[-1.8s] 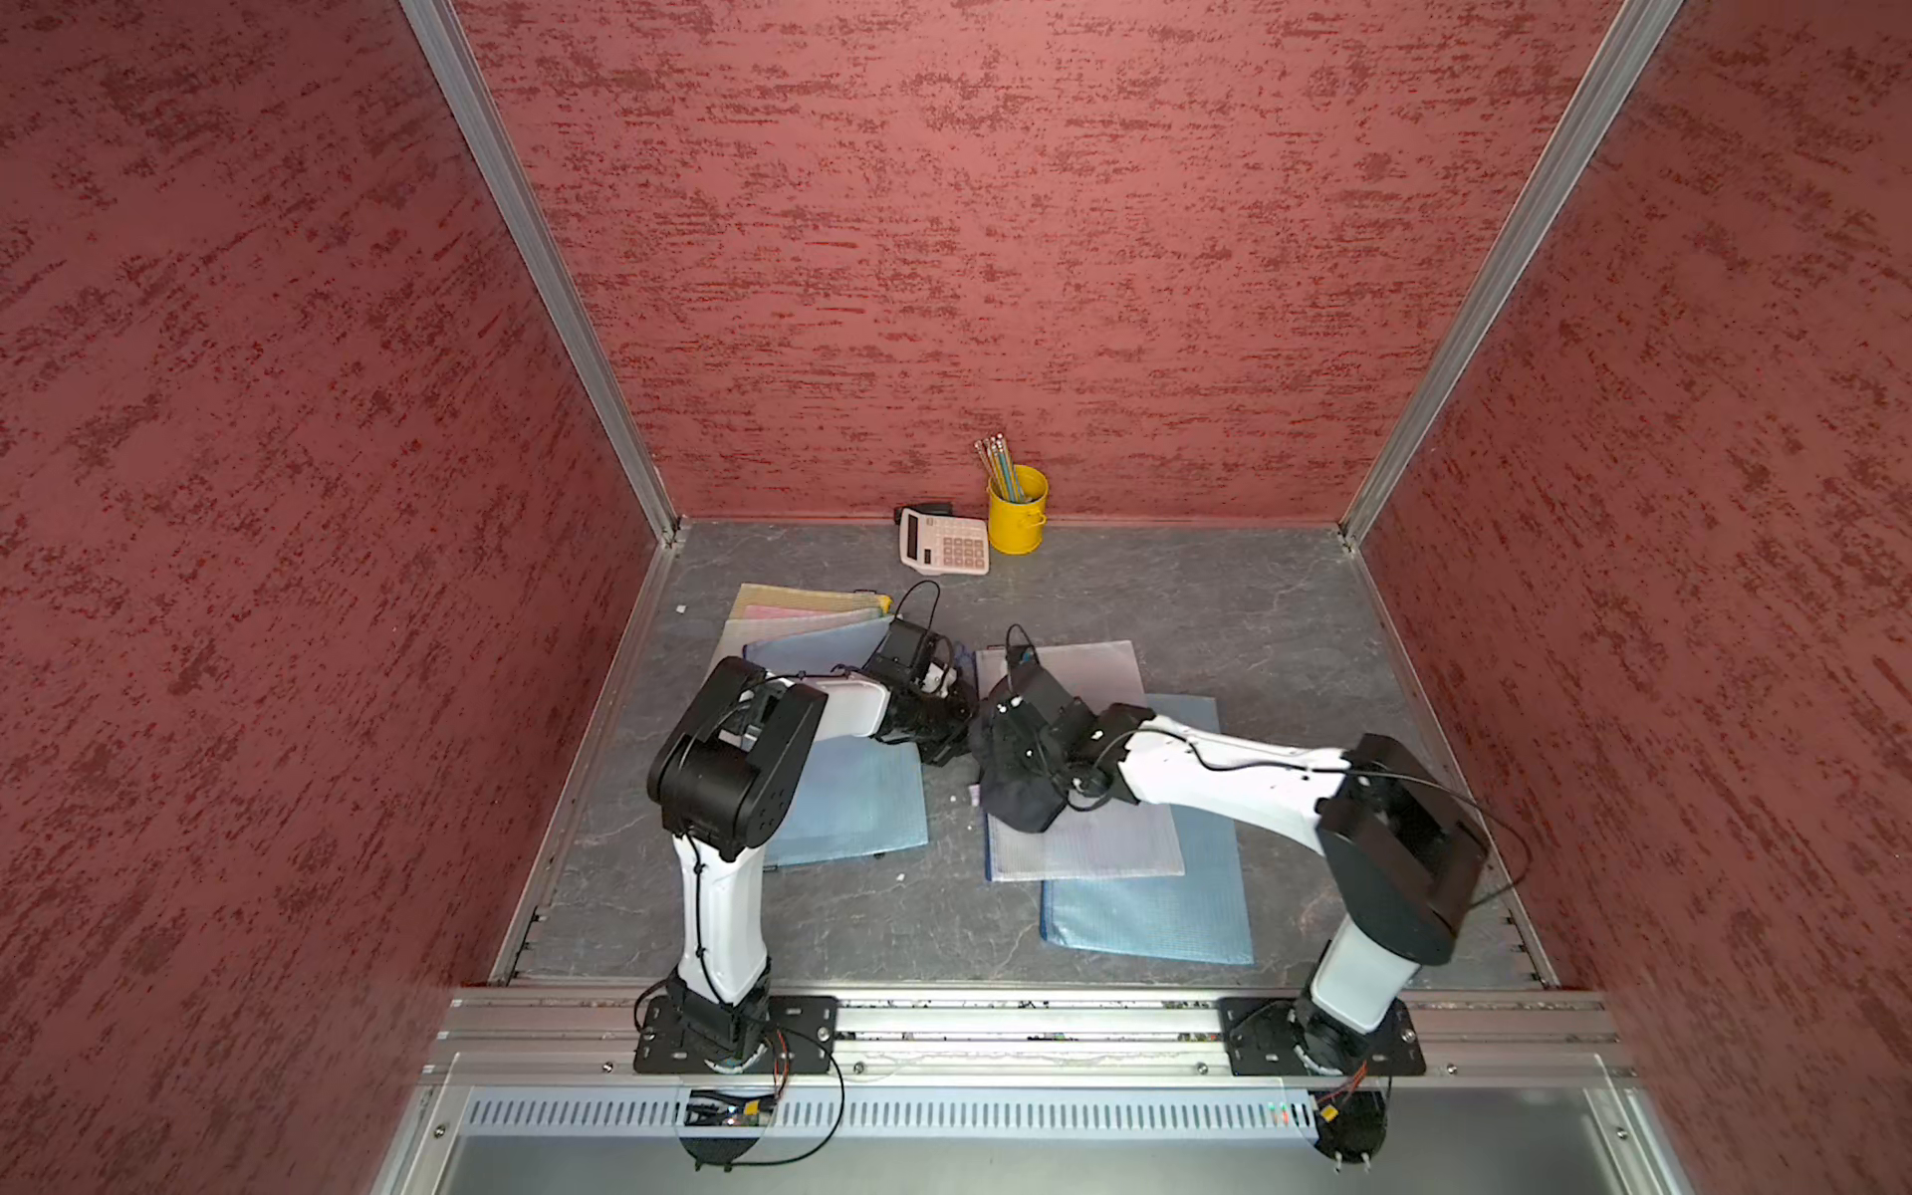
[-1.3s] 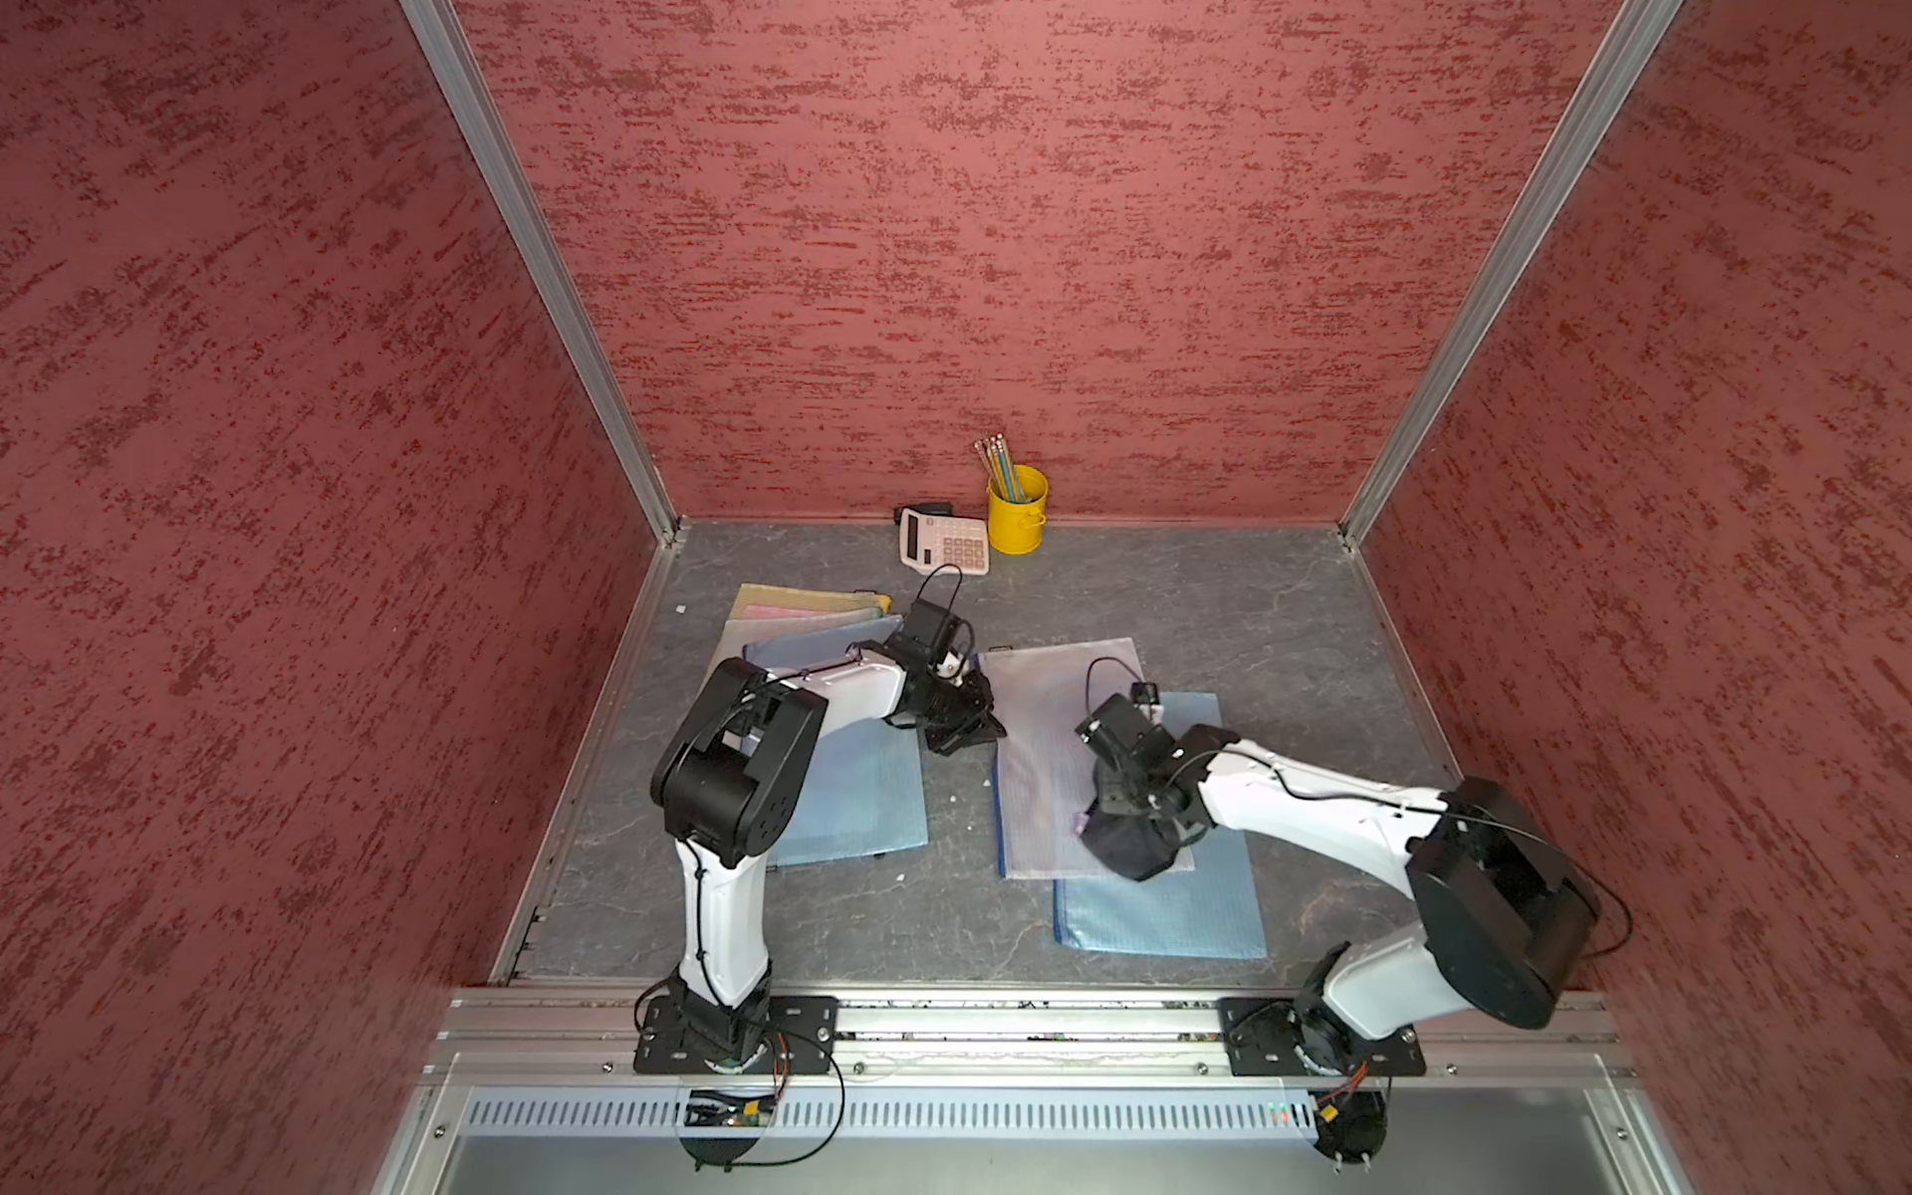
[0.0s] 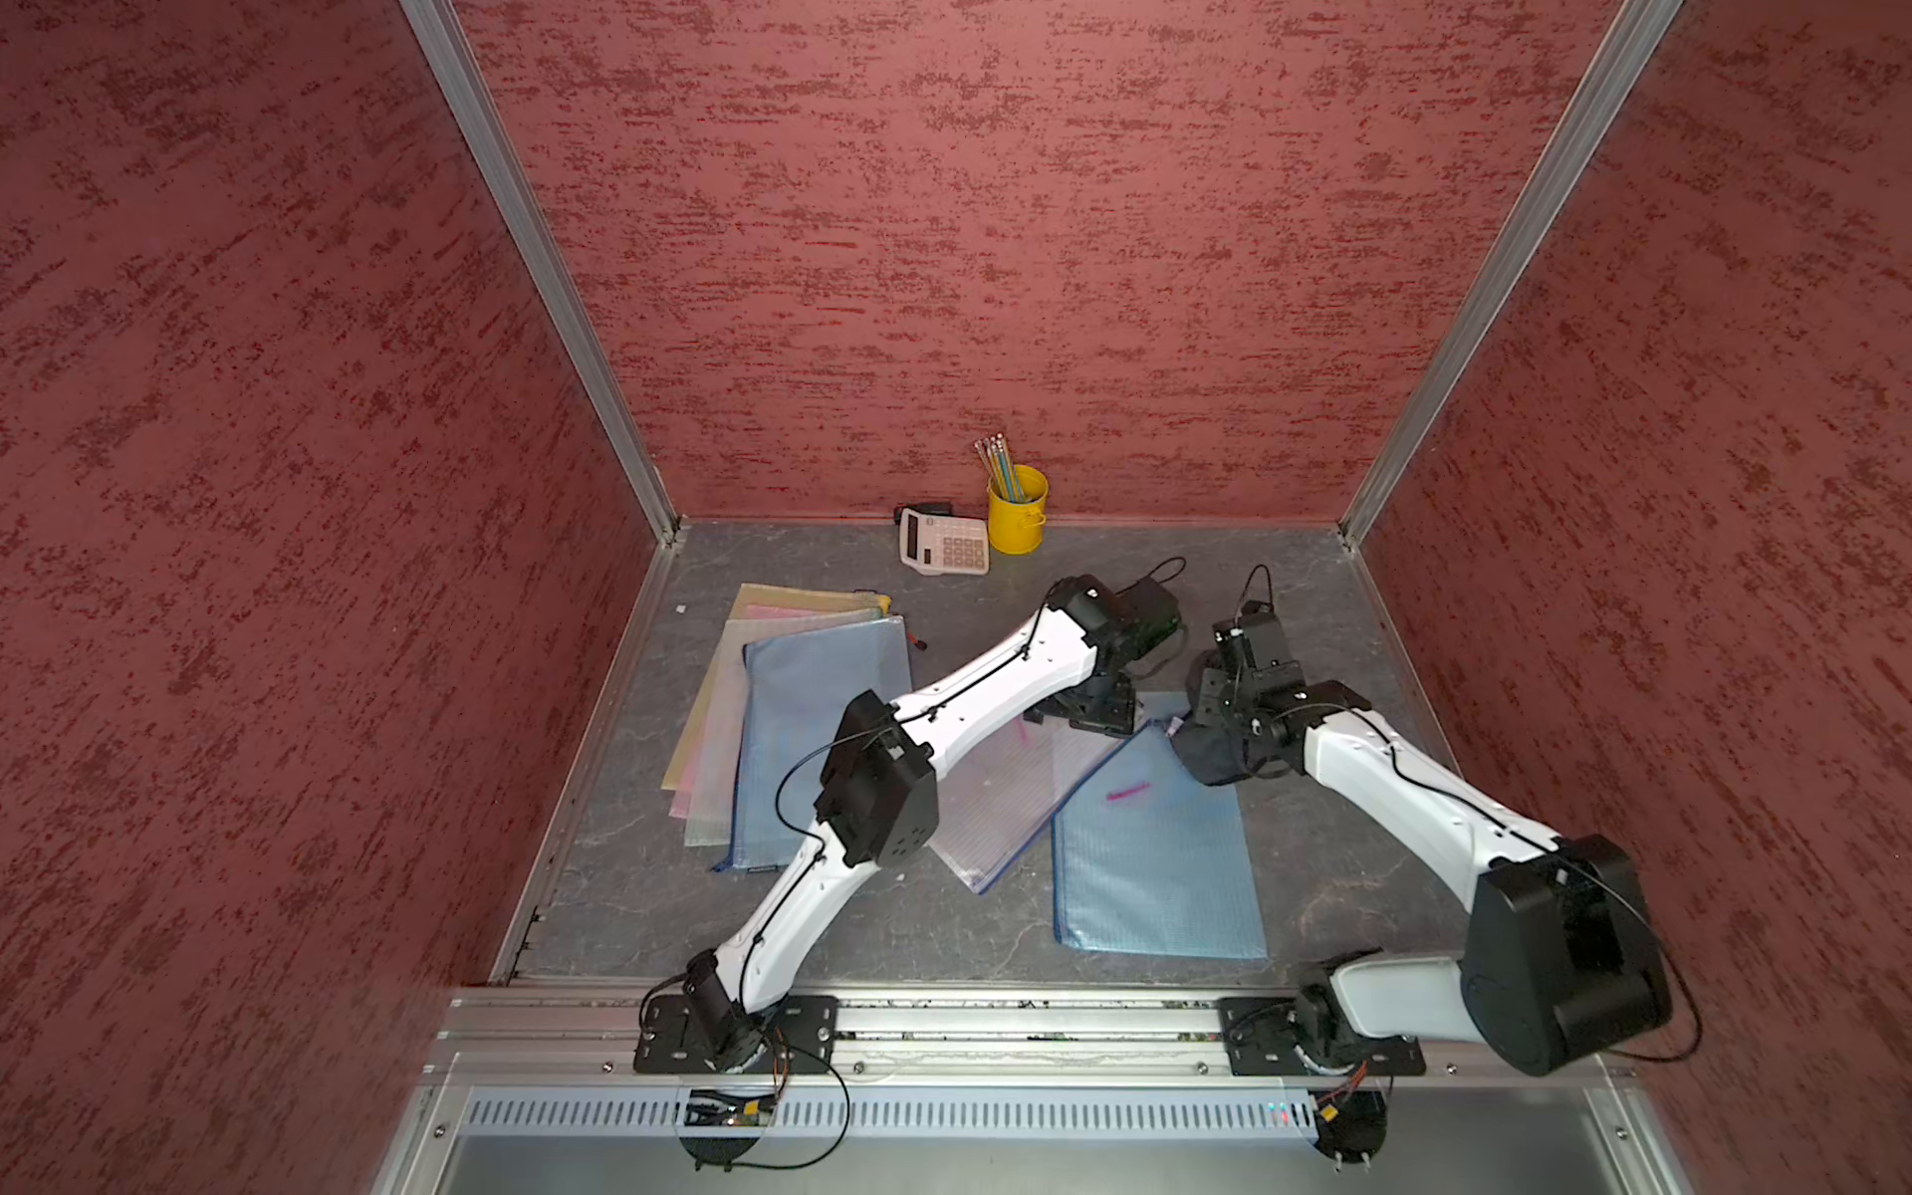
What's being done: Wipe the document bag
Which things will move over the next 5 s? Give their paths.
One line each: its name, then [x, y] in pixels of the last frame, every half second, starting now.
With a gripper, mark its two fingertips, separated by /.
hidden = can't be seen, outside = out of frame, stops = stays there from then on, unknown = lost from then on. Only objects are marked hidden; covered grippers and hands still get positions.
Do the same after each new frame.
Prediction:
translucent white document bag: [1025, 777] [997, 759] [999, 755] [1014, 753] [1000, 757] [996, 764] [1001, 762] [1001, 762] [995, 761] [983, 759] [979, 760]
dark grey cloth: [1210, 747] [1145, 752] [1126, 772] [1126, 768] [1126, 768] [1126, 768] [1126, 767] [1126, 765] [1124, 762] [1117, 757] [1112, 751]
robot's left gripper: [1043, 717]/[1103, 728] [934, 652]/[996, 646] [944, 687]/[999, 690] [988, 706]/[1030, 695] [959, 684]/[1003, 671] [977, 677]/[1014, 684] [981, 684]/[995, 681] [1014, 708]/[1038, 691] [1027, 714]/[1039, 682] [997, 680]/[1012, 671] [985, 690]/[997, 681]
robot's right gripper: [1218, 692]/[1224, 693] [1150, 683]/[1156, 683] [1114, 722]/[1119, 723] [1103, 724]/[1108, 724] [1103, 722]/[1109, 722] [1101, 721]/[1106, 720] [1099, 720]/[1105, 719] [1097, 717]/[1102, 716] [1096, 716]/[1101, 715] [1087, 708]/[1093, 708] [1099, 691]/[1105, 690]

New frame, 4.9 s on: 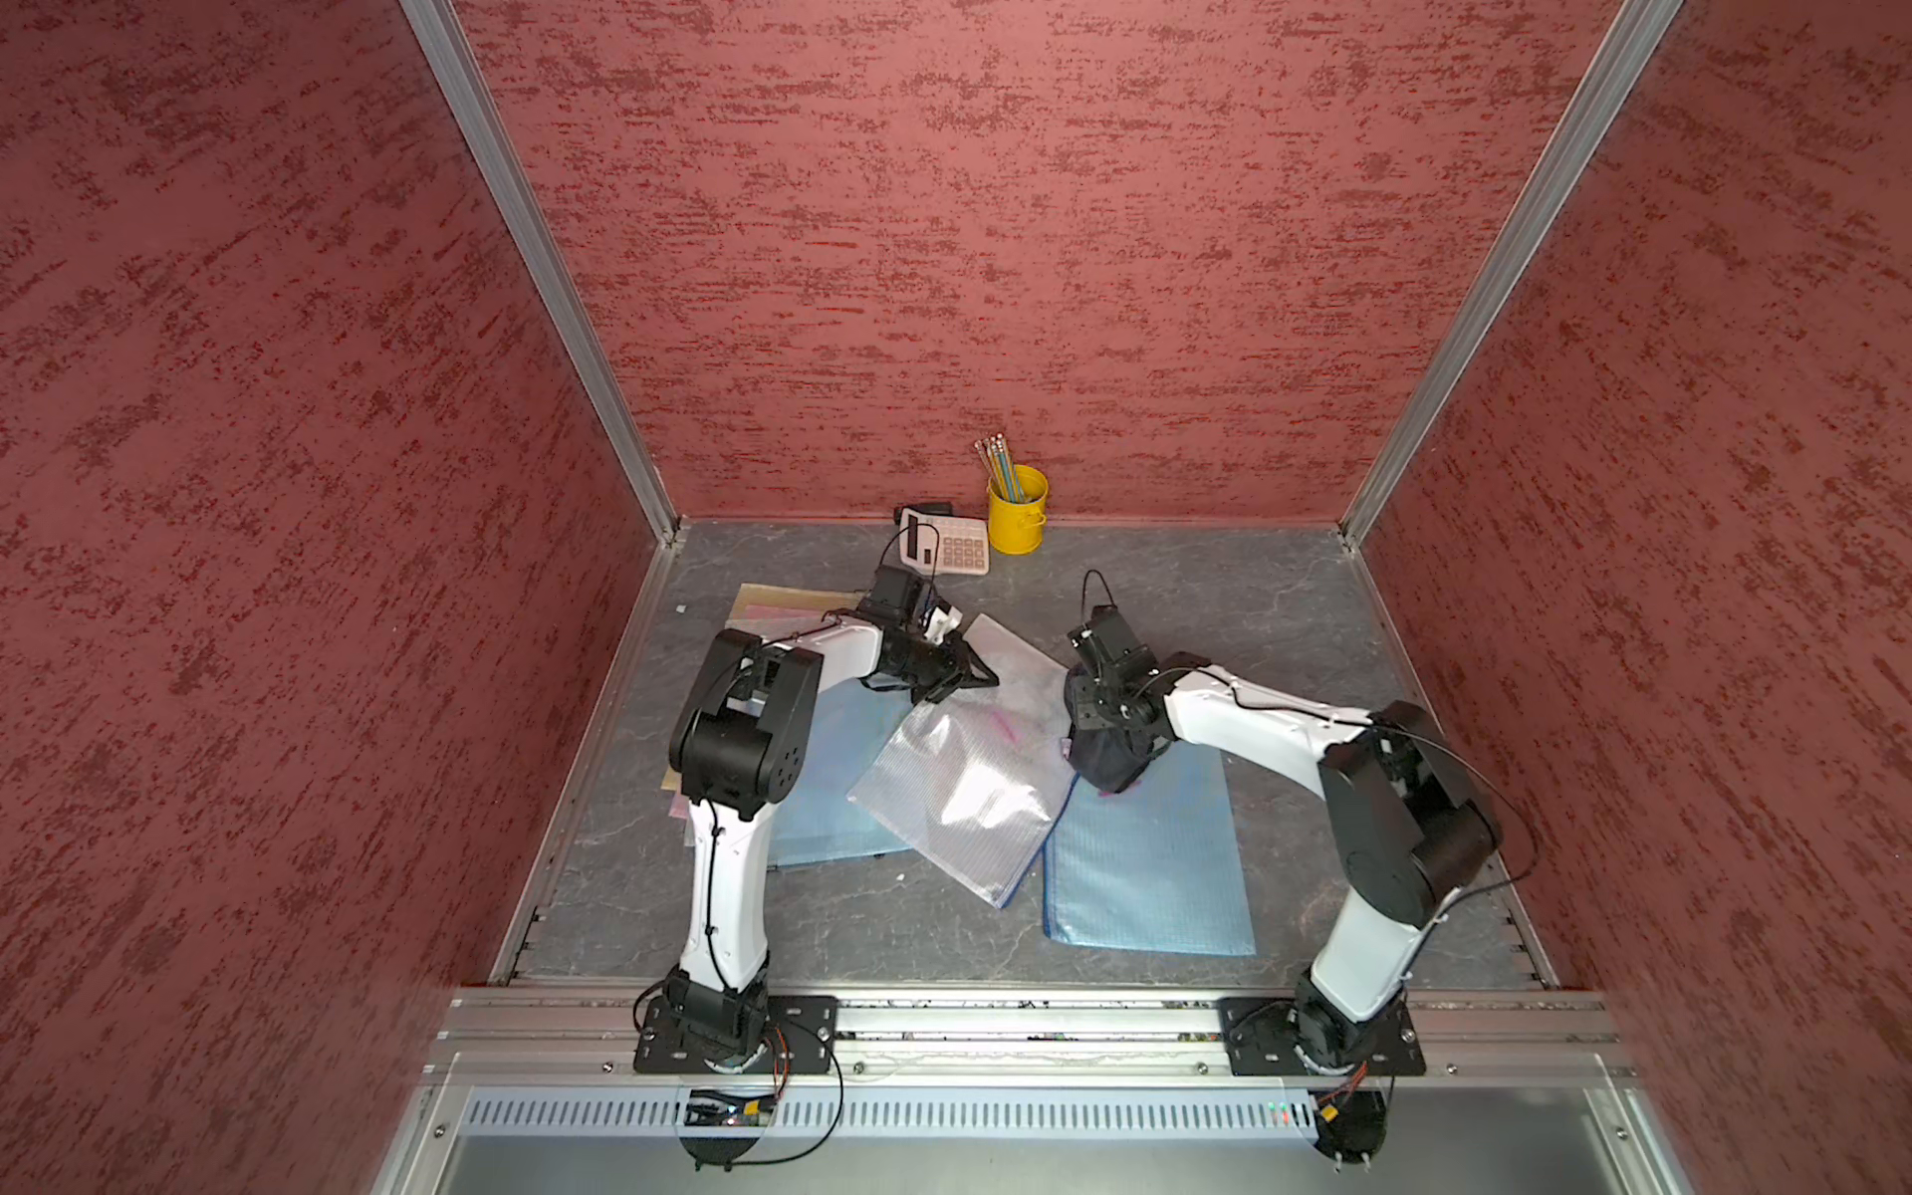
translucent white document bag: [977, 759] [995, 768] [1040, 780] [1014, 773] [1019, 781] [1028, 791] [1040, 799] [1043, 774] stops
dark grey cloth: [1111, 753] [1117, 738] [1064, 786] [1068, 800] [1073, 799] [1068, 802] [1053, 806] [1074, 763] [1055, 787] [1095, 802] [1015, 780]
robot's right gripper: [1096, 699]/[1102, 698] [1098, 688]/[1104, 688] [1061, 749]/[1067, 749] [1062, 773]/[1067, 772] [1060, 769]/[1065, 767] [1026, 680]/[1031, 680] [1050, 799]/[1056, 799] [1034, 700]/[1040, 700] [1052, 757]/[1057, 757] [1050, 726]/[1056, 726] [1038, 765]/[1043, 765]

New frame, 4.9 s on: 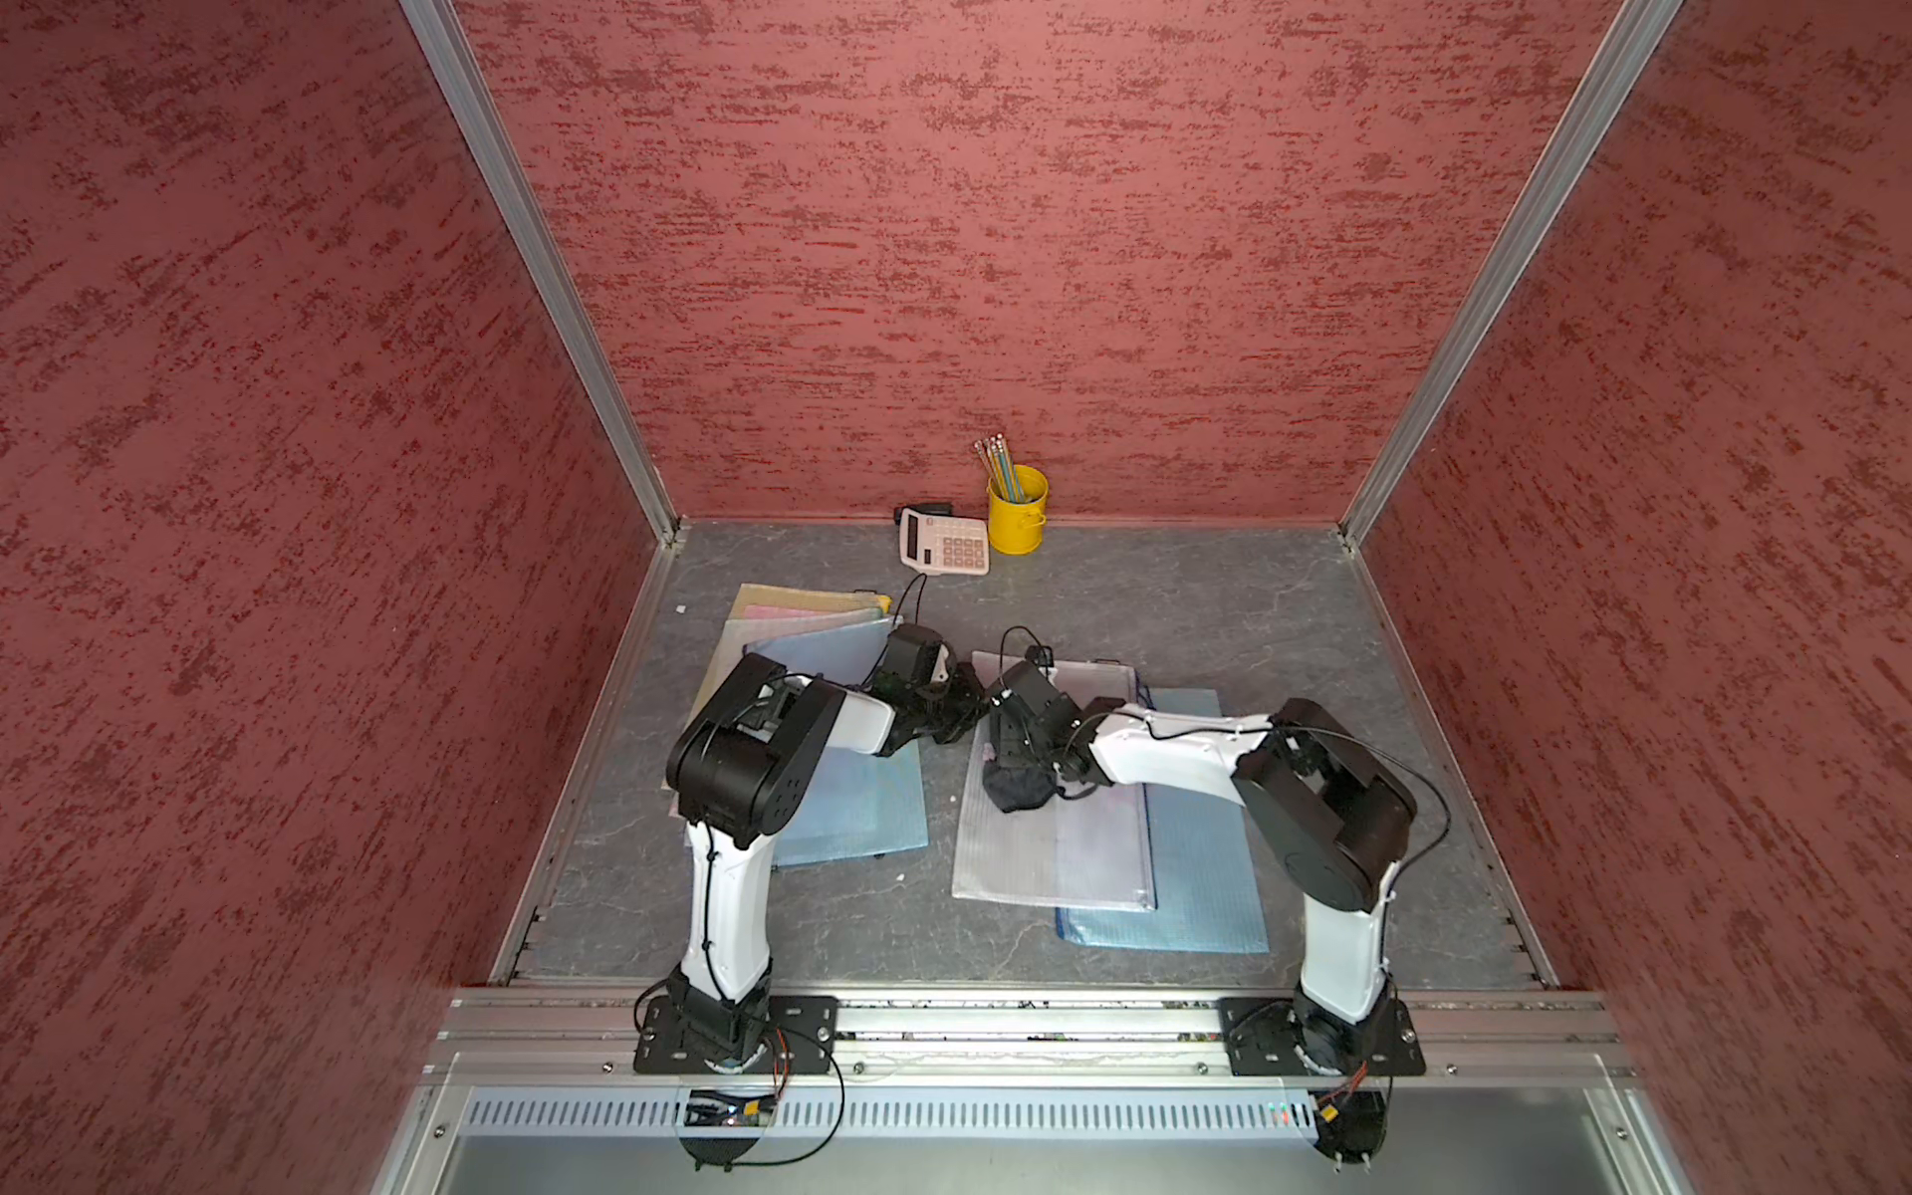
translucent white document bag: [1055, 783] [1035, 773] [1012, 771] [994, 789] [1004, 792] [1010, 794] [1015, 797] stops
dark grey cloth: [1019, 780] [1004, 781] [988, 799] [976, 882] [1024, 782] [1061, 782] [1090, 817] [1091, 789] [1022, 807] [1026, 937] [1044, 898]
robot's left gripper: [998, 700]/[999, 699] [995, 701]/[996, 700] [979, 670]/[980, 669] [954, 710]/[955, 709] [949, 713]/[950, 712] [950, 716]/[951, 715] stops
robot's right gripper: [1019, 739]/[1024, 739] [1078, 821]/[1084, 820] [978, 749]/[984, 747] [956, 824]/[962, 822] [1032, 748]/[1038, 748] [1023, 726]/[1028, 725] [1116, 791]/[1122, 791] [1035, 697]/[1040, 697] [1046, 717]/[1052, 717] [1035, 889]/[1041, 888] [1047, 783]/[1054, 783]

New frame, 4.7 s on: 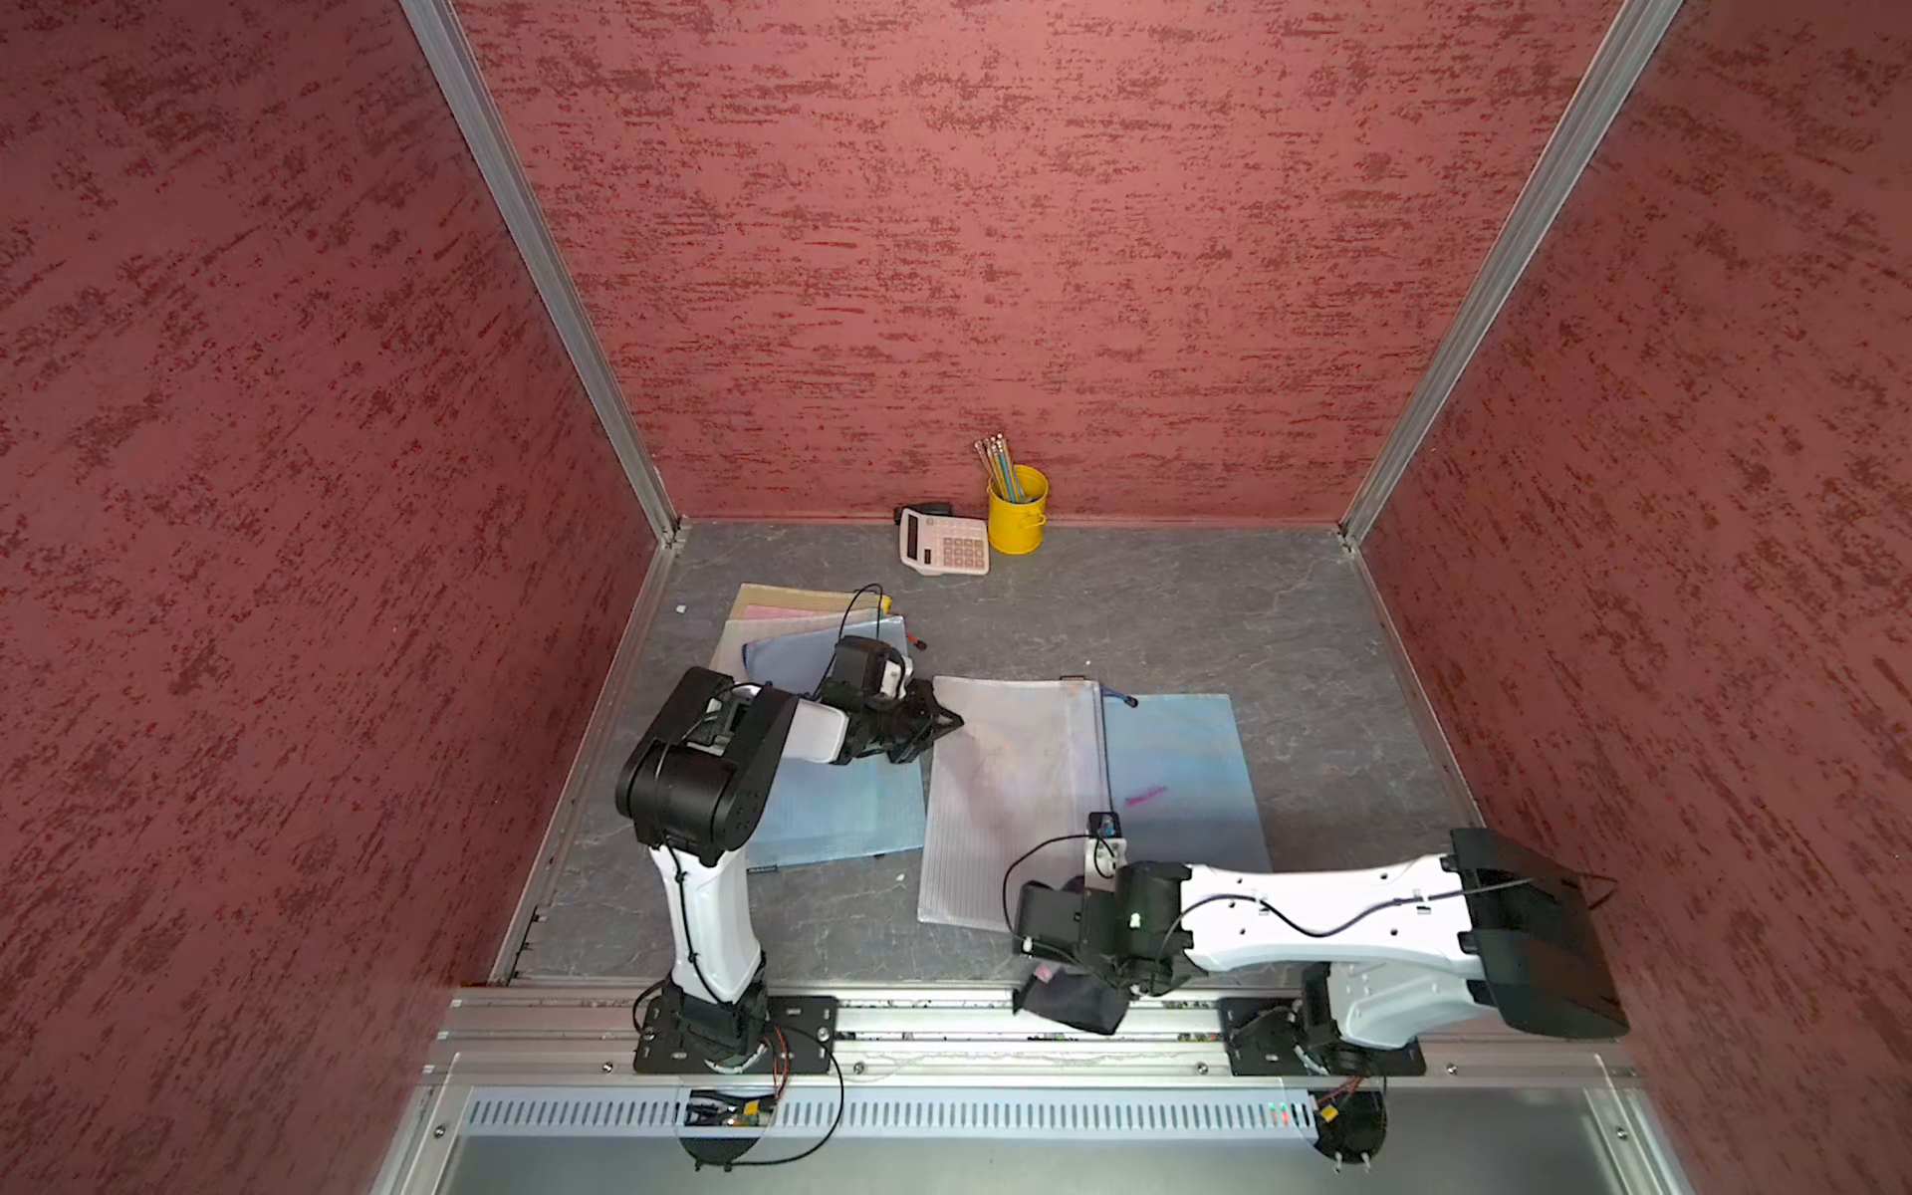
translucent white document bag: [1019, 804] [1019, 810] [970, 787] [922, 764] [878, 741] [857, 729] stops
dark grey cloth: [1072, 995] [1025, 834] [1059, 812] [1094, 790] [1116, 773] [1147, 756] [1210, 732] [1198, 774] stops
robot's left gripper: [960, 723]/[961, 722] [960, 726]/[961, 726] [959, 727]/[960, 726] [867, 625]/[867, 624] [816, 666]/[817, 666] [776, 682]/[811, 650] [965, 656]/[1013, 642] [1028, 707]/[1076, 690] [1061, 748]/[1114, 733] [1104, 739]/[1141, 712] [1128, 716]/[1145, 700]
robot's right gripper: [1091, 933]/[1098, 933] [1042, 784]/[1048, 784] [1105, 901]/[1112, 901] [1129, 722]/[1135, 724] [1118, 698]/[1125, 699] [1138, 685]/[1144, 686] [1219, 670]/[1225, 671] [1201, 728]/[1207, 728] [1188, 747]/[1193, 748] stops

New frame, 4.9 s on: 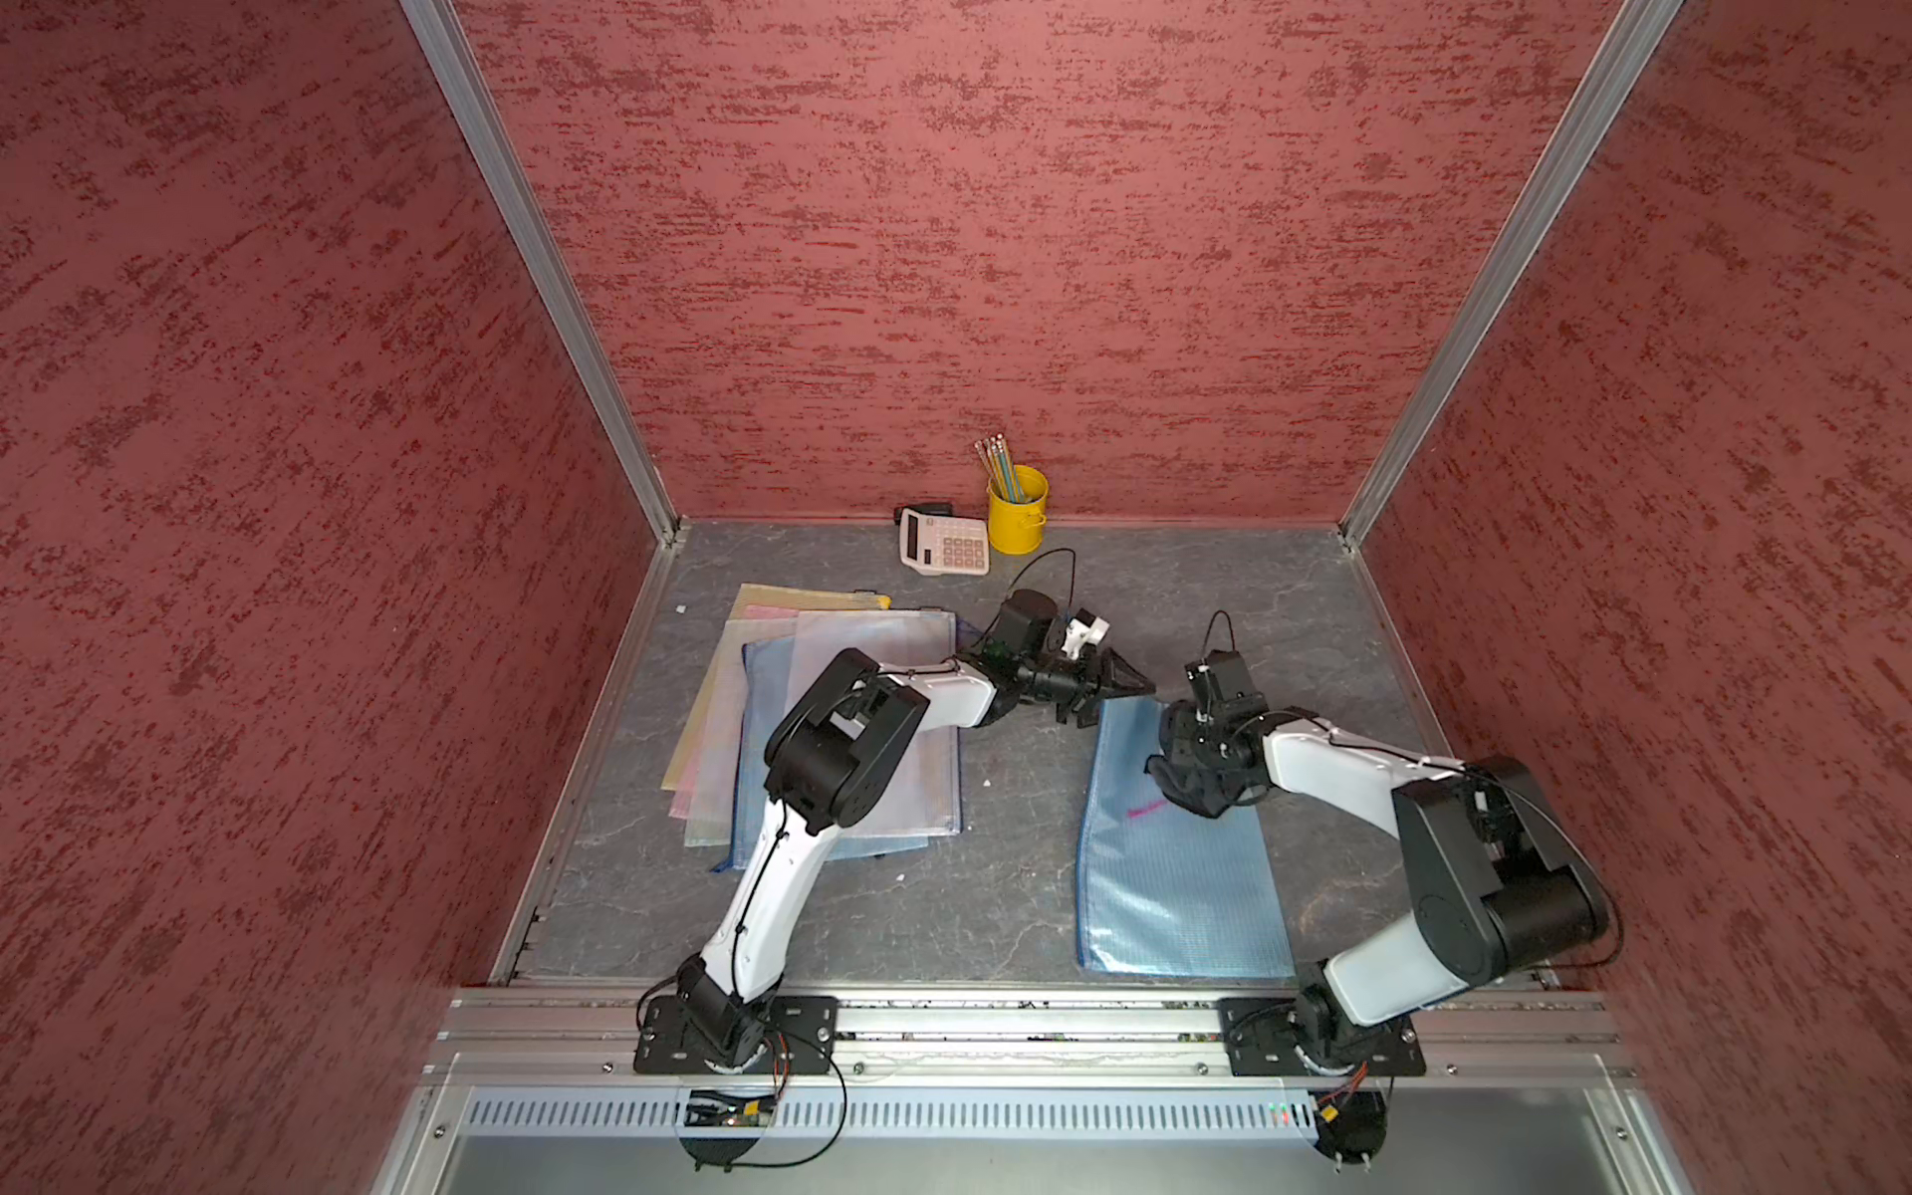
blue document bag: [1180, 839] [1164, 826] [1147, 812] [1123, 805] [1113, 808] [1112, 807] [1113, 804] [1114, 801] [1114, 810] stops
dark grey cloth: [1195, 777] [1175, 747] [1154, 717] [1090, 773] [1066, 880] [1086, 887] [1114, 868] [1141, 848] [1111, 825] [1132, 906] [1057, 799]
robot's left gripper: [1135, 710]/[1154, 689] [1114, 723]/[1122, 719] [1086, 712]/[1088, 711] [1052, 705]/[1054, 705] [1030, 713]/[1031, 712] [1031, 718]/[1033, 717] [1032, 713]/[1034, 712] [1036, 704]/[1037, 703] [1034, 714]/[1036, 713] stops
robot's right gripper: [1182, 745]/[1187, 746] [1182, 744]/[1188, 745] [1163, 675]/[1169, 675] [1069, 763]/[1074, 762] [1043, 853]/[1049, 854] [1090, 711]/[1095, 712] [1082, 793]/[1087, 794] [1119, 778]/[1125, 779] [1109, 785]/[1115, 786] [1111, 802]/[1117, 803] [1053, 760]/[1058, 760]

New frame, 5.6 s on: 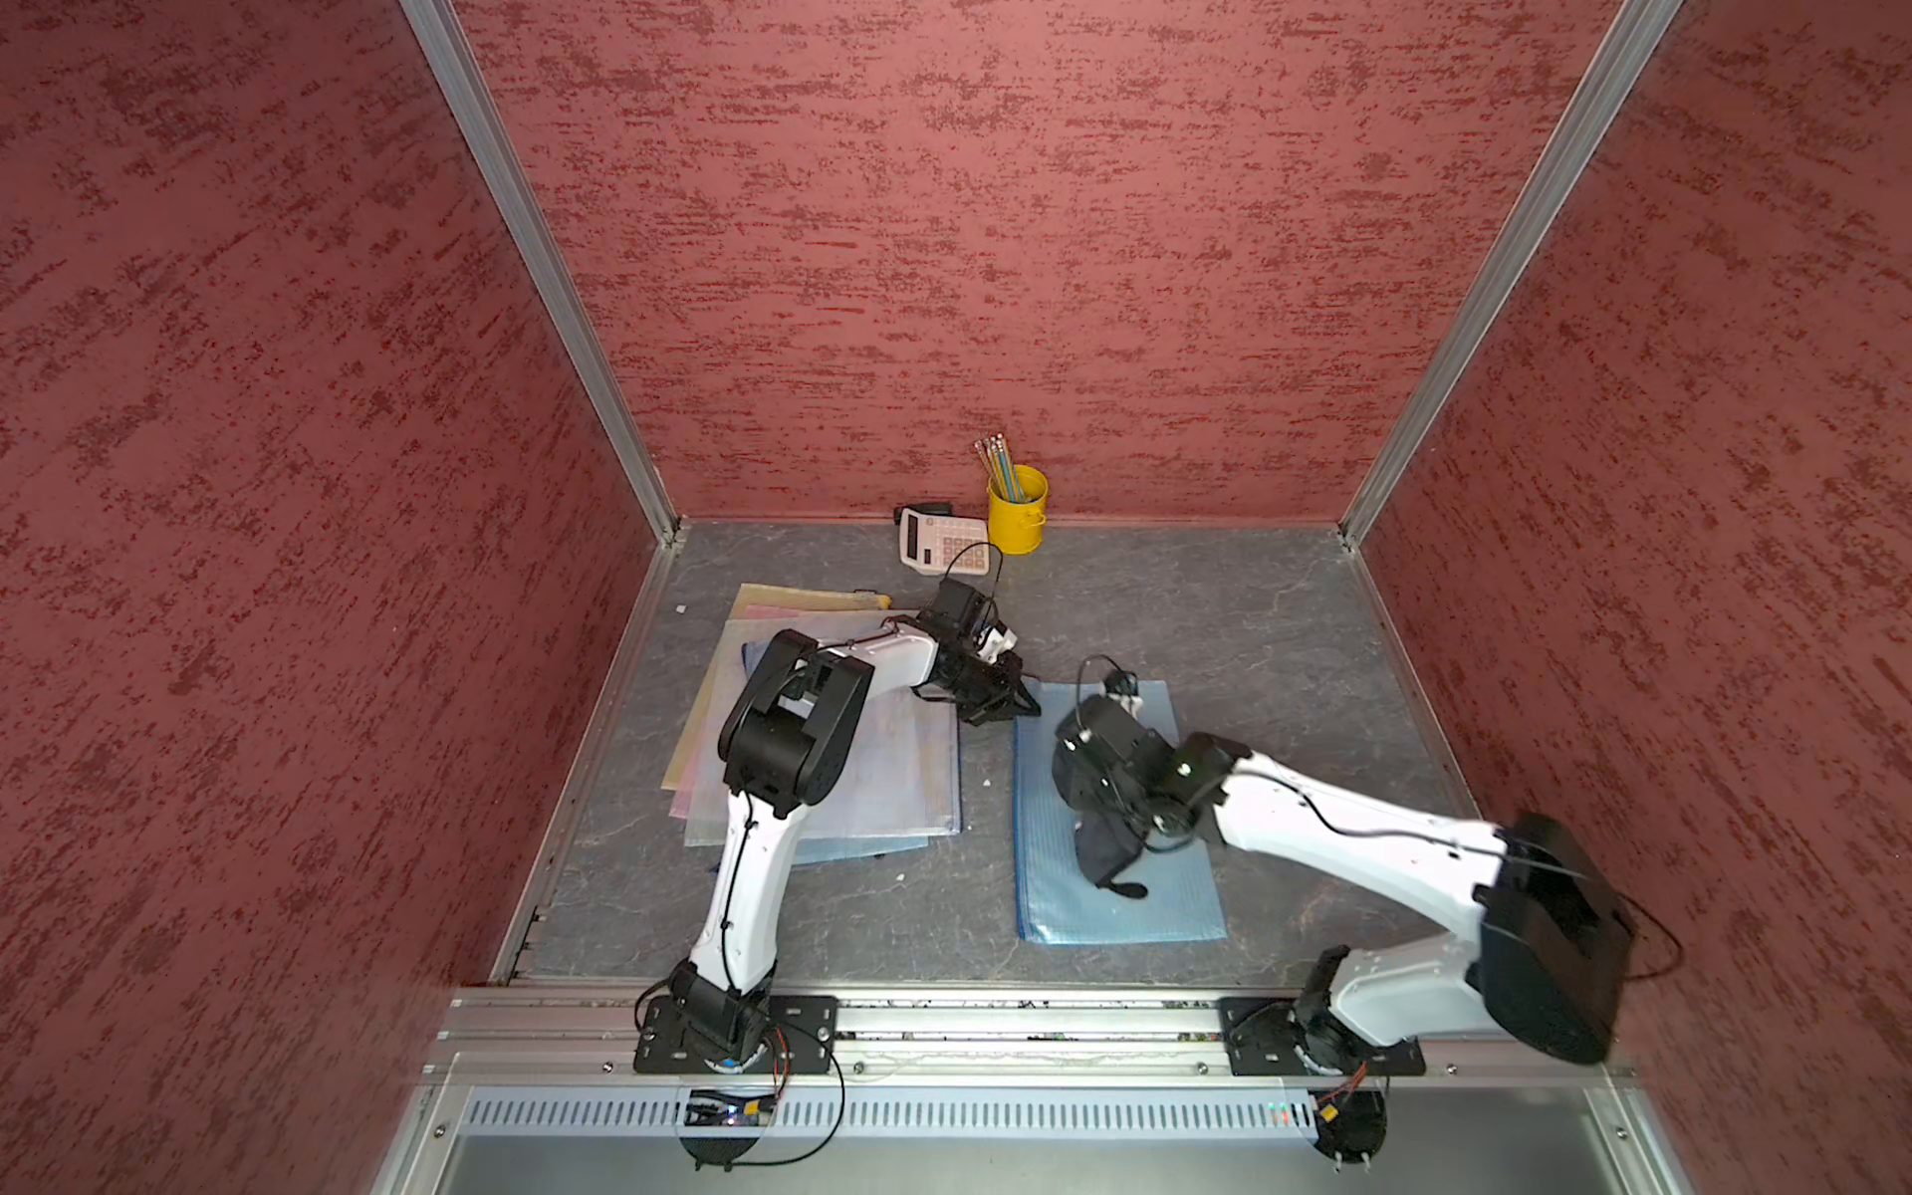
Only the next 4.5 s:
blue document bag: [1111, 816] [1106, 810] [1111, 808] [1114, 807] [1115, 807] [1117, 807] [1107, 809] [1090, 802] [1039, 777] [984, 750]
dark grey cloth: [1105, 839] [1048, 859] [1059, 852] [1100, 752] [1161, 774] [1123, 808] [1099, 849] [1181, 901] [1218, 846] [1248, 774]
robot's left gripper: [1039, 714]/[1040, 713] [1036, 713]/[1037, 712] [1029, 716]/[1031, 715] [1031, 717]/[1032, 716] [1028, 719]/[1030, 718] [1026, 722]/[1028, 721] [1021, 722]/[1022, 721] [1012, 714]/[1014, 714] [963, 569]/[966, 569] [1094, 698]/[1097, 698]
robot's right gripper: [1078, 776]/[1083, 776] [1027, 829]/[1033, 828] [1100, 795]/[1106, 796] [1062, 711]/[1067, 711] [1134, 707]/[1140, 708] [1117, 774]/[1122, 776] [1074, 828]/[1079, 828] [1189, 877]/[1196, 880] [1222, 747]/[1228, 749] [1259, 710]/[1265, 712]

